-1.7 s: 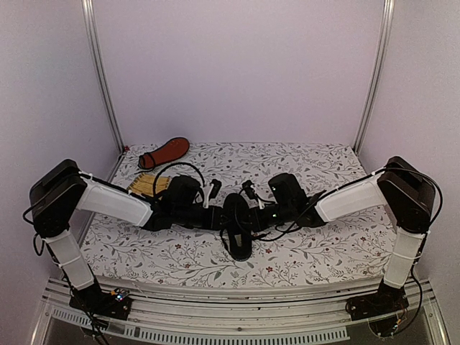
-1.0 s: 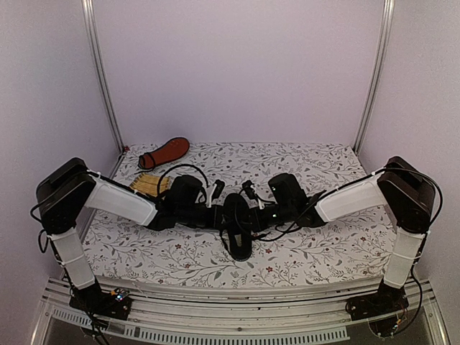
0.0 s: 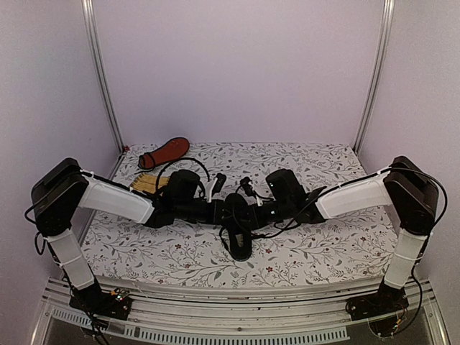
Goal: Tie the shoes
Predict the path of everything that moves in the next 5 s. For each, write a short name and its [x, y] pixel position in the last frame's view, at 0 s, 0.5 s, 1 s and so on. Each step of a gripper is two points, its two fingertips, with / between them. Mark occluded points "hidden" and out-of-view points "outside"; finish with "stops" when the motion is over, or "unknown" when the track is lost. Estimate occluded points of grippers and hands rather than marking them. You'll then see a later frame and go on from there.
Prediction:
robot's left gripper: [236, 215]/[236, 215] [236, 214]/[236, 214] [236, 217]/[237, 217] [224, 198]/[231, 198] [222, 215]/[228, 214] [230, 213]/[235, 212] [231, 218]/[234, 217] [233, 221]/[234, 221] [233, 218]/[233, 218] stops
robot's right gripper: [237, 221]/[237, 221] [233, 223]/[233, 223] [233, 222]/[233, 222] [233, 222]/[234, 222] [233, 222]/[234, 222] [233, 222]/[234, 222] [234, 223]/[234, 223] [235, 224]/[235, 224] [236, 220]/[239, 220] [241, 218]/[248, 216] [235, 216]/[242, 214]

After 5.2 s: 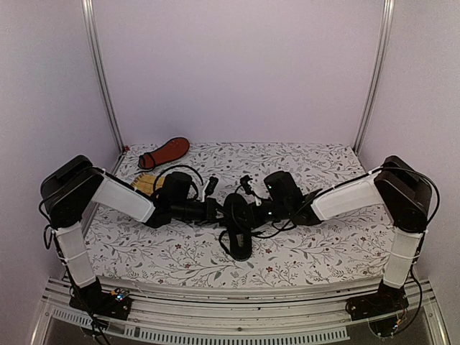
robot's left gripper: [231, 216]/[231, 216] [231, 215]/[232, 215] [221, 209]/[228, 207] [227, 214]/[233, 212] [226, 213]/[234, 211] [230, 216]/[235, 214] [233, 218]/[235, 218] [234, 220]/[235, 220] [233, 219]/[234, 219] [229, 216]/[229, 216] [229, 216]/[229, 216]
robot's right gripper: [235, 217]/[241, 214] [235, 215]/[237, 213] [239, 214]/[240, 214] [241, 215]/[241, 214] [240, 215]/[240, 215] [239, 215]/[240, 215] [239, 215]/[240, 214] [238, 212]/[247, 207] [243, 216]/[251, 211] [238, 216]/[245, 215] [234, 215]/[245, 211]

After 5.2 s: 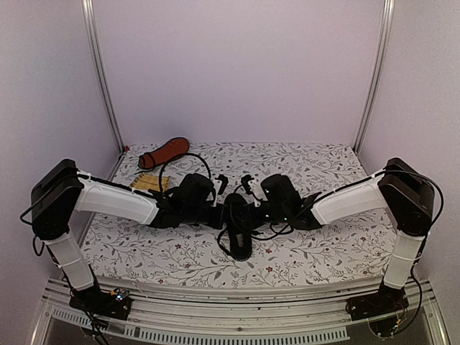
robot's left gripper: [229, 215]/[229, 215] [229, 215]/[230, 215] [222, 210]/[232, 214] [218, 202]/[227, 202] [224, 211]/[231, 211] [229, 213]/[233, 212] [226, 215]/[232, 213] [220, 207]/[227, 205] [223, 213]/[229, 211] [227, 214]/[232, 212] [227, 214]/[232, 211]

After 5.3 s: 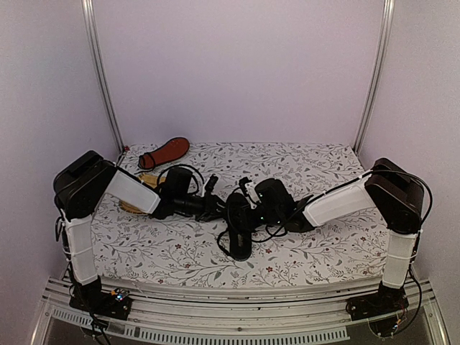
robot's right gripper: [235, 215]/[244, 211] [235, 215]/[244, 211] [234, 214]/[244, 211] [235, 215]/[244, 211] [235, 216]/[245, 212] [239, 214]/[249, 211] [245, 206]/[258, 201] [223, 208]/[234, 200] [222, 217]/[230, 210] [223, 213]/[224, 212] [233, 203]/[233, 203]

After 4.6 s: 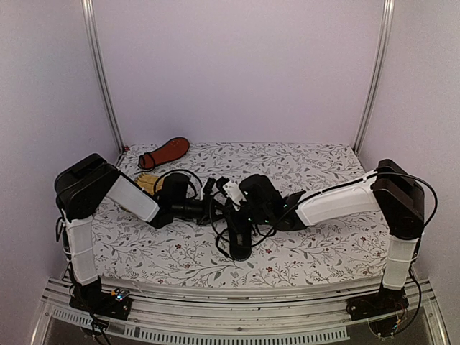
robot's left gripper: [232, 213]/[232, 213] [231, 214]/[231, 214] [224, 211]/[225, 211] [216, 218]/[217, 217] [209, 220]/[209, 220] [204, 213]/[212, 209] [216, 199]/[222, 202] [241, 207]/[246, 216] [245, 215]/[248, 221] [245, 216]/[247, 219] [245, 217]/[245, 217]
robot's right gripper: [224, 212]/[224, 212] [236, 204]/[236, 204] [252, 207]/[253, 207] [261, 208]/[262, 208] [264, 207]/[264, 207] [254, 201]/[255, 201] [236, 200]/[243, 198] [263, 199]/[274, 197] [253, 216]/[260, 215] [249, 218]/[253, 217] [250, 220]/[250, 220]

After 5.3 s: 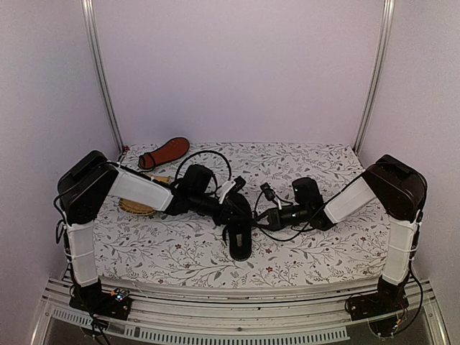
robot's left gripper: [244, 217]/[245, 218] [243, 217]/[244, 217] [242, 216]/[242, 216] [242, 216]/[242, 216] [241, 216]/[242, 216] [241, 215]/[241, 215] [241, 215]/[241, 215] [241, 215]/[241, 215] [240, 215]/[241, 215] [230, 196]/[239, 200] [213, 211]/[222, 207]
robot's right gripper: [252, 223]/[253, 223] [259, 228]/[261, 227] [260, 227]/[265, 226] [251, 225]/[255, 224] [260, 233]/[266, 232] [253, 229]/[258, 228] [248, 226]/[251, 226] [251, 229]/[251, 229] [265, 242]/[265, 242] [267, 239]/[275, 237] [259, 220]/[268, 221]

